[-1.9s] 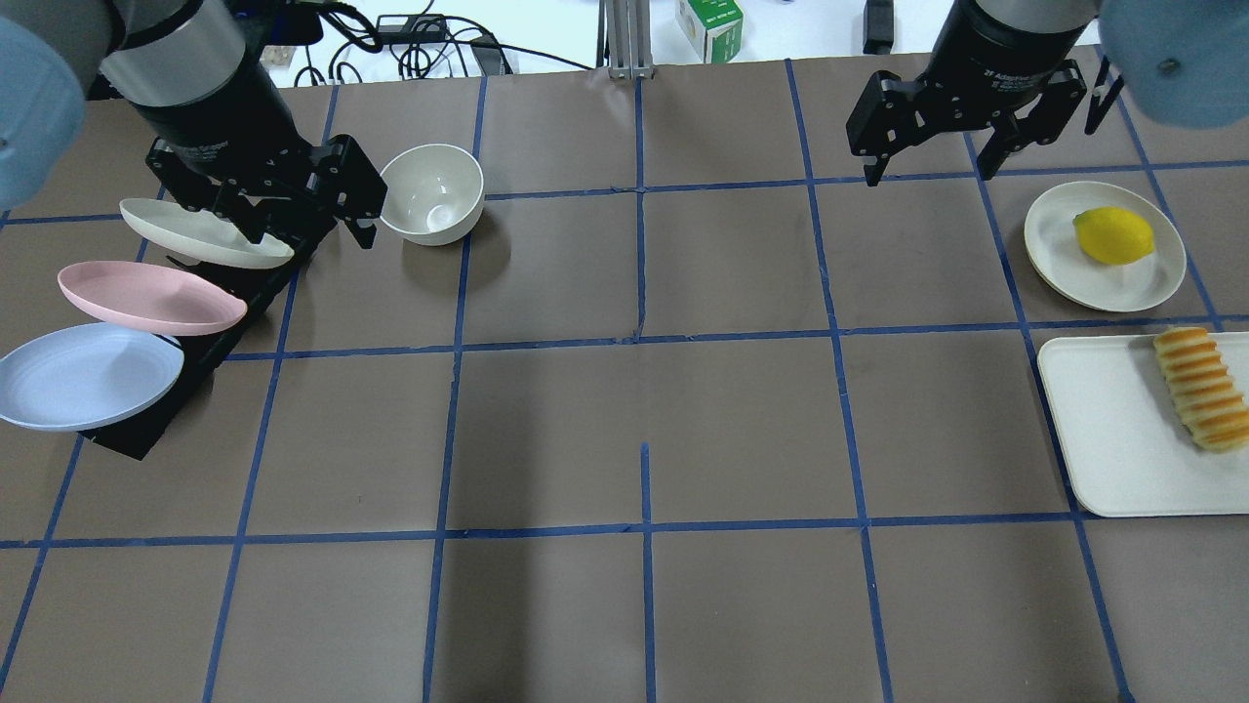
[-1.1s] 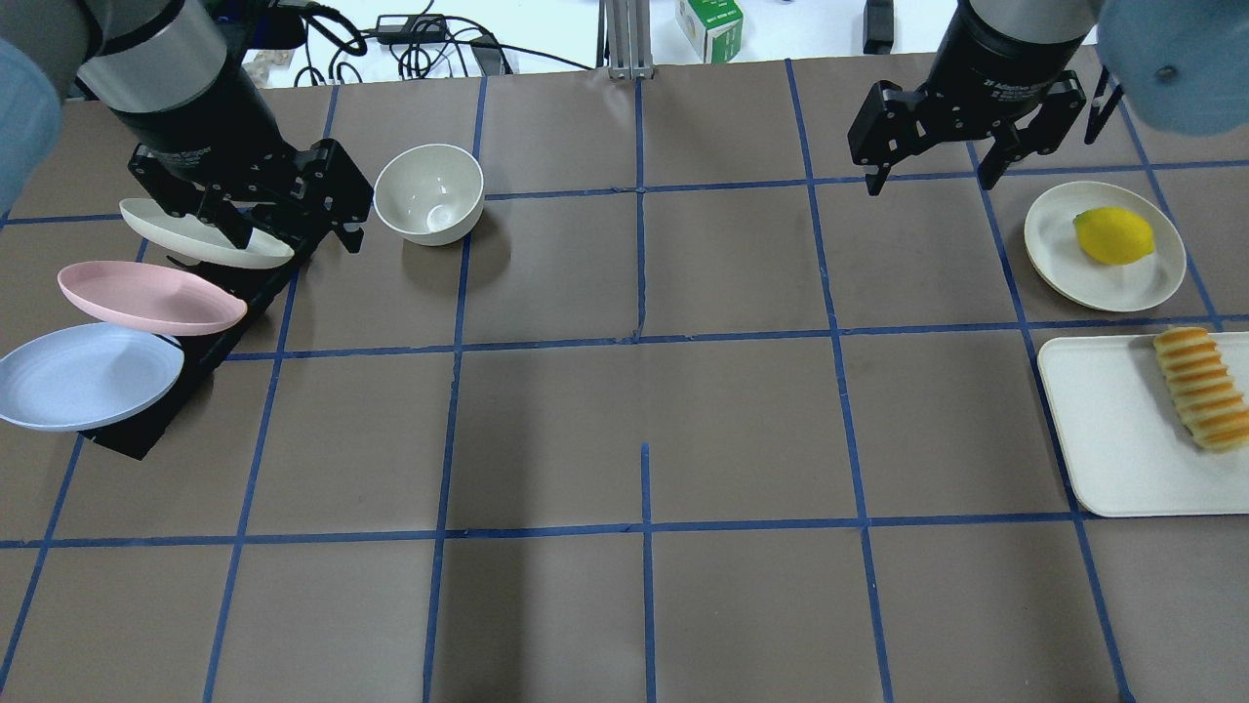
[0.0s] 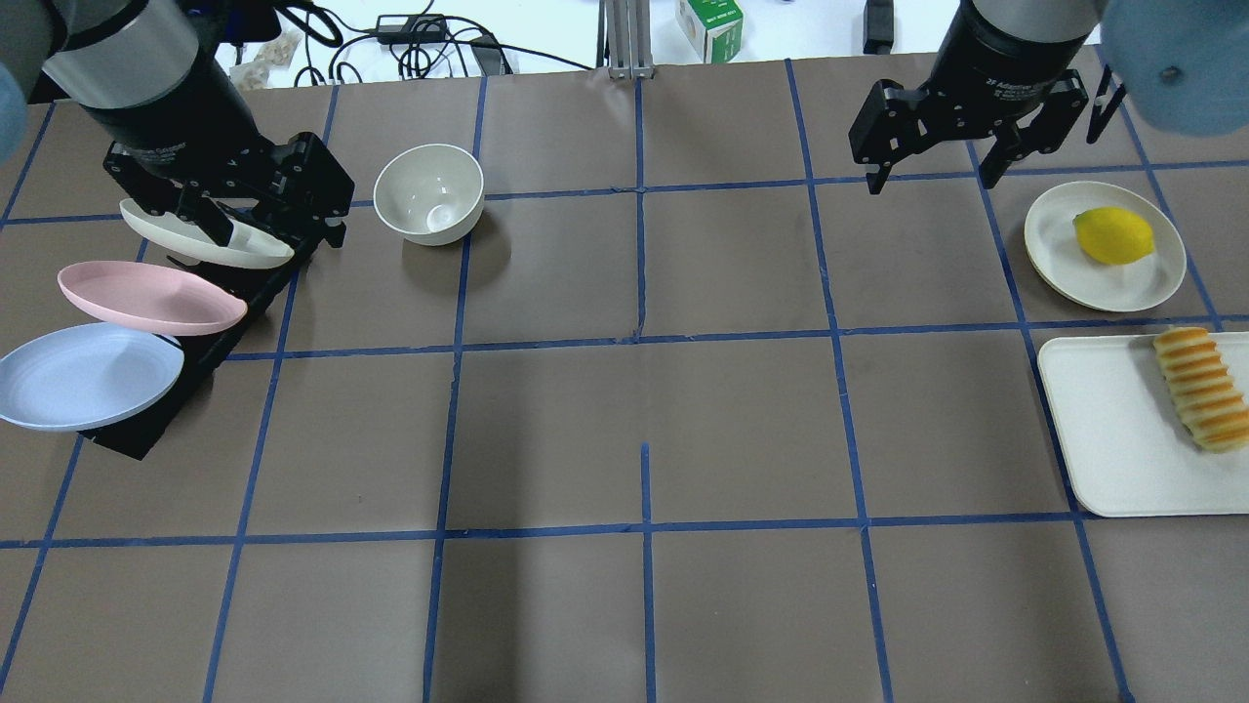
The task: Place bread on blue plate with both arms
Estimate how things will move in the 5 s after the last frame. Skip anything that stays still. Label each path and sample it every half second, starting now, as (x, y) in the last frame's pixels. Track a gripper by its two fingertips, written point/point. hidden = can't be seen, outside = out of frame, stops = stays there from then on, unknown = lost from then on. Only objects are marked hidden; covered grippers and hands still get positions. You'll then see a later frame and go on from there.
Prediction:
robot's left gripper: (233, 238)/(337, 239) (232, 236)/(335, 237) (228, 236)/(332, 237) (169, 244)/(273, 236) outside/(90, 236) outside outside outside outside/(7, 355) outside/(21, 364) outside/(12, 382)

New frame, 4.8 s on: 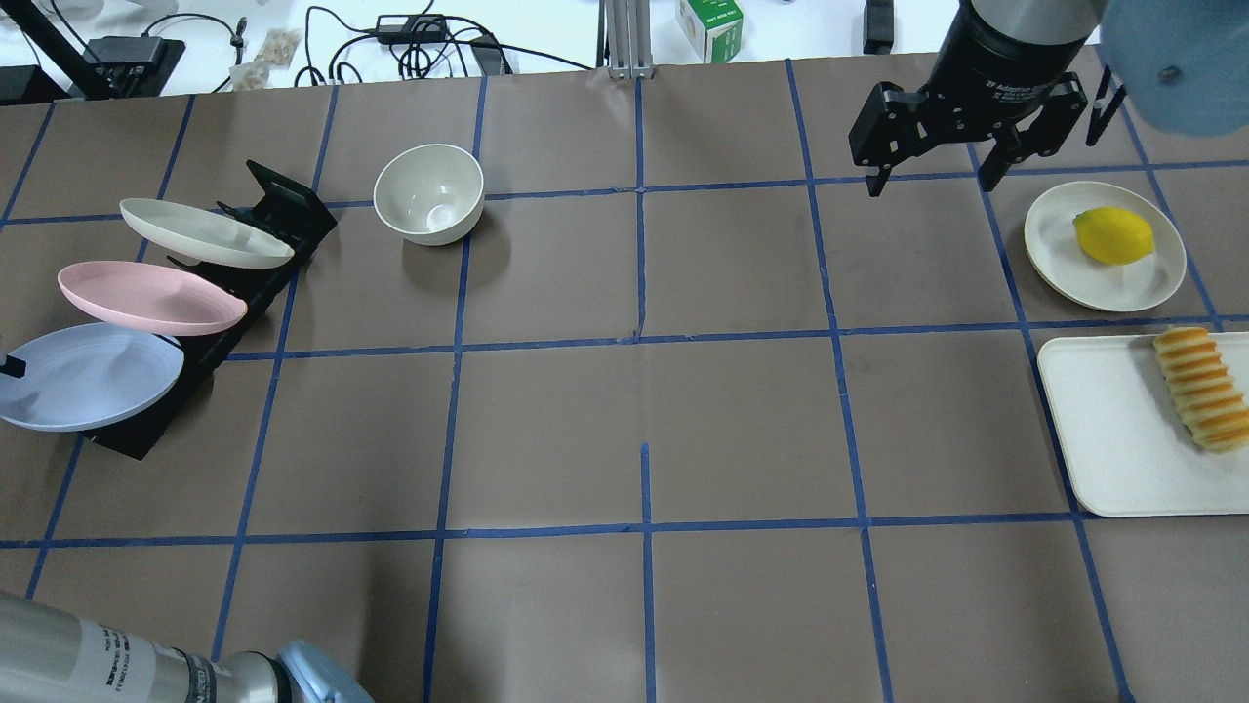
blue plate: (88, 377) (77, 380) (67, 383) (52, 386) (26, 389) (7, 387) (157, 271) (387, 214) (551, 236) (628, 279) (657, 302)
robot's left gripper: outside/(19, 373) outside outside outside outside outside (36, 274)/(36, 274) (316, 208)/(316, 208) (487, 252)/(487, 252) (561, 297)/(561, 297) (586, 316)/(586, 316)
robot's right gripper: (877, 189)/(982, 183) (877, 189)/(982, 183) (877, 189)/(982, 183) (877, 189)/(982, 183) (877, 189)/(982, 183) (878, 189)/(983, 183) (916, 188)/(1021, 184) (1088, 242)/(1188, 239) (1183, 330)/outside (1197, 358)/outside (1192, 360)/outside

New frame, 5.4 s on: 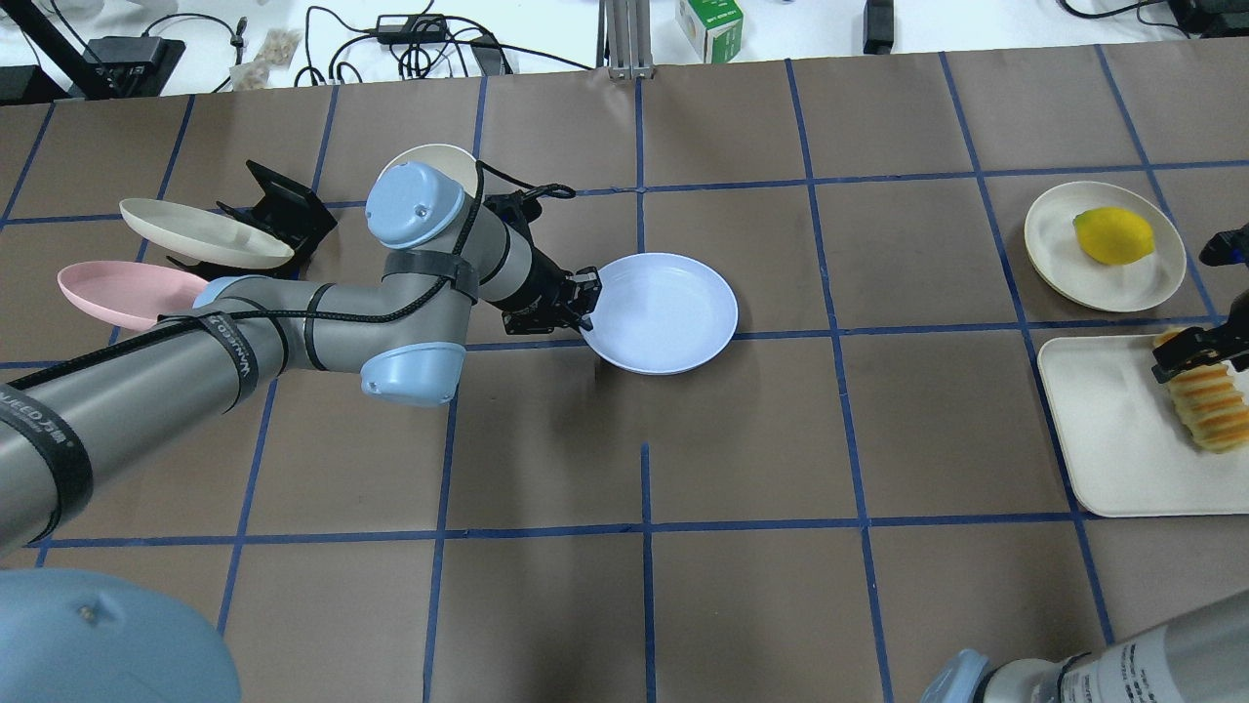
blue plate: (660, 312) (658, 321) (661, 335) stops
ridged golden bread: (1202, 387) (1204, 386) (1217, 380) (1195, 340) (1121, 289) (956, 283) (727, 274) (680, 312) (685, 331) stops
robot's left gripper: (588, 326)/(588, 326) (586, 336)/(586, 336) (584, 345)/(590, 342) (543, 312)/(592, 285) (423, 228)/(493, 203) (244, 208)/(336, 196) (187, 234)/(293, 222) (224, 265)/(328, 259) (238, 269)/(342, 266) (239, 271)/(343, 268) (233, 279)/(334, 280)
robot's right gripper: (1184, 367)/outside (1190, 367)/outside (1219, 362)/outside (1243, 311)/outside (1136, 259)/(1146, 258) (955, 248)/(964, 248) (734, 233)/(742, 234) (684, 277)/(692, 277) (684, 301)/(698, 300) (667, 311)/(727, 309) (702, 247)/(778, 244)

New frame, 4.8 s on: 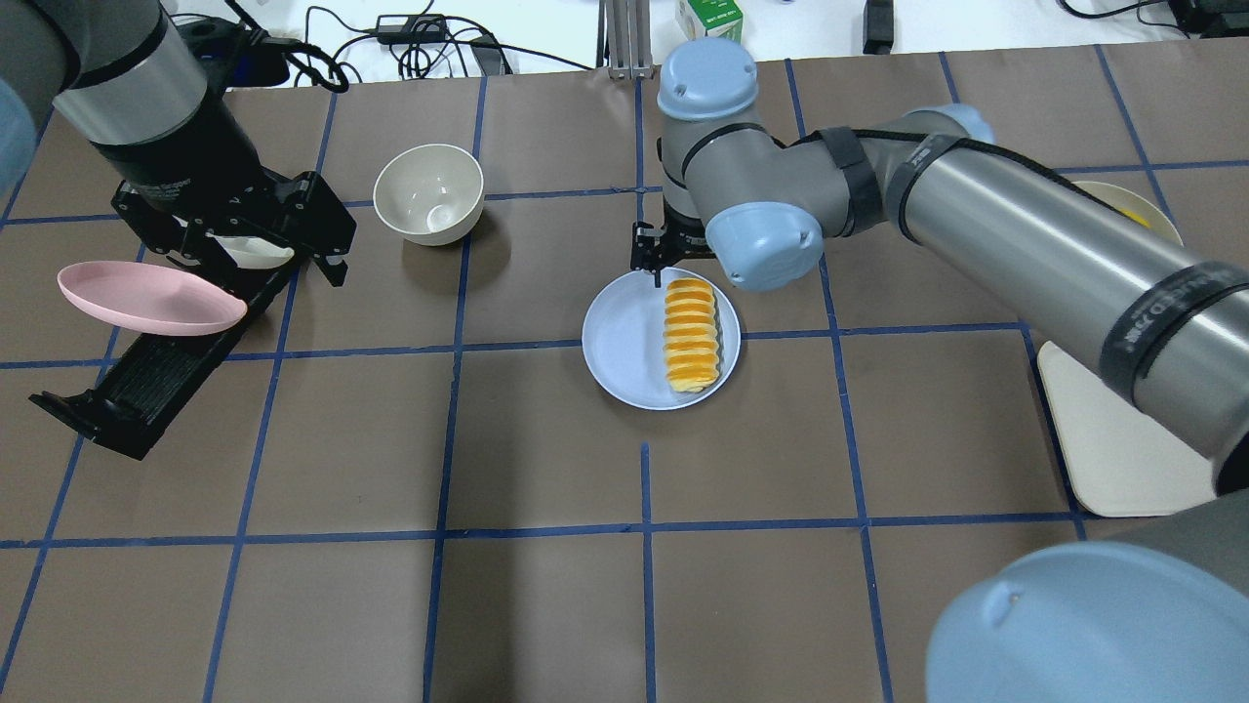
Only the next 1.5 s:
robot's right gripper: (673, 280)/(744, 278) (766, 222)/(854, 215) (849, 245)/(954, 235) (870, 222)/(978, 212)

